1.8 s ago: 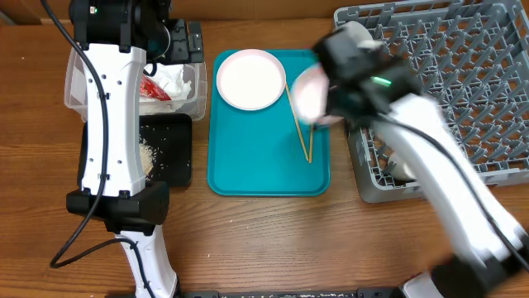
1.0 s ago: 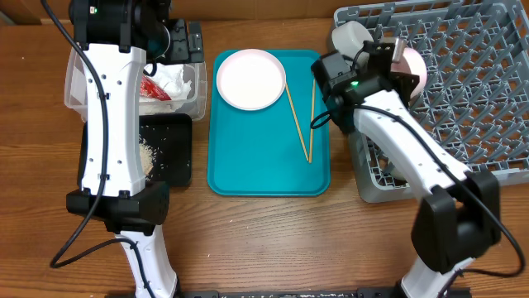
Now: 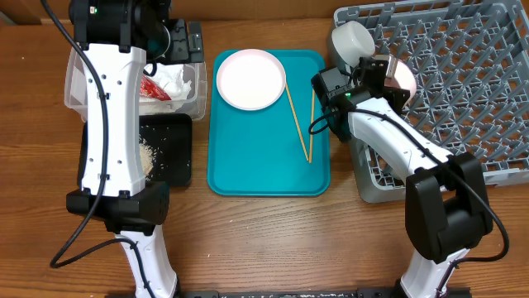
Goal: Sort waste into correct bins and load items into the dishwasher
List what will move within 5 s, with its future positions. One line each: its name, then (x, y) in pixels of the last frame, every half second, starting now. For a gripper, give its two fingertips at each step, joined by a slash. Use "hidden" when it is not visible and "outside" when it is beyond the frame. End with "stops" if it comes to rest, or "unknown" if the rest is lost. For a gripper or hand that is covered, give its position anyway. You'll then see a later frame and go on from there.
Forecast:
small pink bowl: (398, 81) (388, 101) (383, 113) (379, 117) stops
pink plate: (250, 79) (250, 79) (250, 79) (250, 79) (251, 80) (252, 83) (247, 99) (286, 63) (405, 31) (431, 39) (416, 61)
robot's right gripper: (409, 97)/(409, 97) (379, 106)/(400, 107) (315, 85)/(351, 86) (273, 80)/(293, 89) (270, 96)/(281, 103) (271, 107)/(275, 109) (281, 115)/(281, 115) (336, 43)/(336, 43) (485, 29)/(485, 29) (461, 40)/(461, 40) (440, 46)/(457, 41)

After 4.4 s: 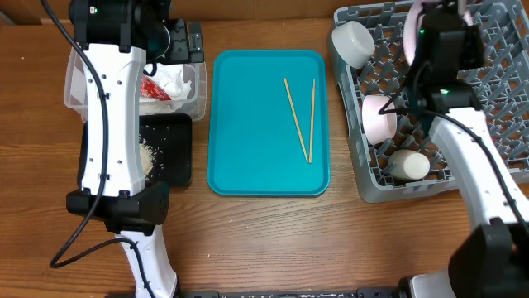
pink plate: (434, 35) (419, 57) (417, 67) stops
robot's left gripper: (150, 58)/(198, 52) (150, 58)/(198, 52) (150, 58)/(198, 52) (150, 58)/(198, 52) (150, 58)/(198, 52) (150, 58)/(198, 52) (150, 58)/(198, 52) (150, 58)/(198, 52) (152, 58)/(200, 52) (155, 68)/(200, 54) (152, 72)/(197, 55)
robot's right gripper: (468, 36)/(468, 36) (446, 48)/(448, 47) (401, 43)/(450, 36) (273, 77)/(304, 64) (286, 128)/(322, 125) (278, 112)/(309, 111) (272, 124)/(292, 122) (279, 122)/(302, 120) (297, 86)/(322, 87) (291, 113)/(311, 112) (299, 121)/(303, 120)

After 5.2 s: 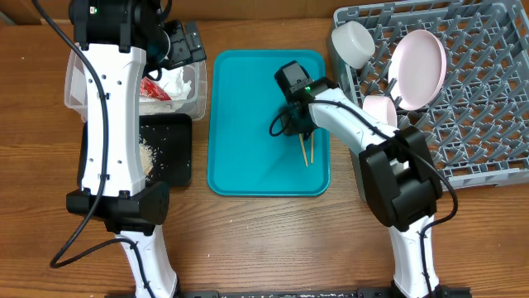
wooden chopstick: (298, 125) (337, 98) (398, 99) (409, 116) hidden (406, 114) (406, 114) hidden hidden (406, 114) (406, 114)
wooden chopstick: (312, 121) (312, 121) (312, 121) (312, 121) (312, 121) (312, 121) (316, 121) (320, 105) (365, 89) (411, 99) (407, 115)
robot's right gripper: (299, 126)/(300, 126) (333, 72)/(333, 72) (414, 85)/(414, 85) (405, 88)/(418, 88) (333, 84)/(348, 83) (310, 111)/(324, 111) (311, 134)/(324, 134) (319, 142)/(319, 142) (386, 72)/(386, 72) (421, 96)/(428, 96) (401, 80)/(415, 81)

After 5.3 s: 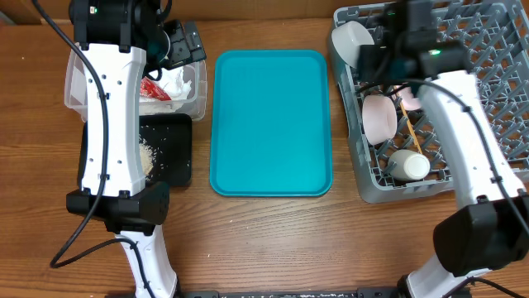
robot's left gripper: (152, 72)/(197, 55) (152, 72)/(197, 55) (152, 72)/(197, 55) (152, 72)/(197, 55) (151, 72)/(196, 55) (151, 72)/(196, 55) (151, 72)/(196, 55) (151, 72)/(196, 55) (151, 72)/(196, 55) (146, 52)/(192, 34) (127, 93)/(173, 74)
robot's right gripper: (351, 64)/(377, 64) (308, 65)/(344, 62) (308, 73)/(359, 66) (361, 69)/(422, 68) (418, 108)/(472, 110) (382, 161)/(425, 158) (377, 169)/(418, 166) stops

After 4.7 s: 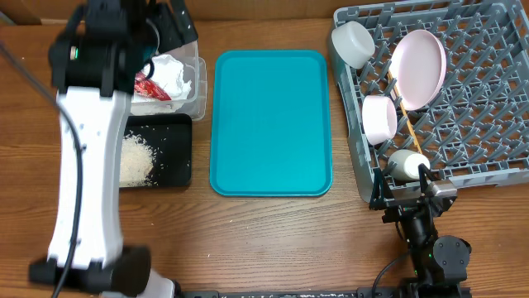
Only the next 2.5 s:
robot's left gripper: (137, 40)/(184, 20) (110, 117)/(155, 99) (128, 164)/(175, 159) (136, 178)/(181, 174) stops

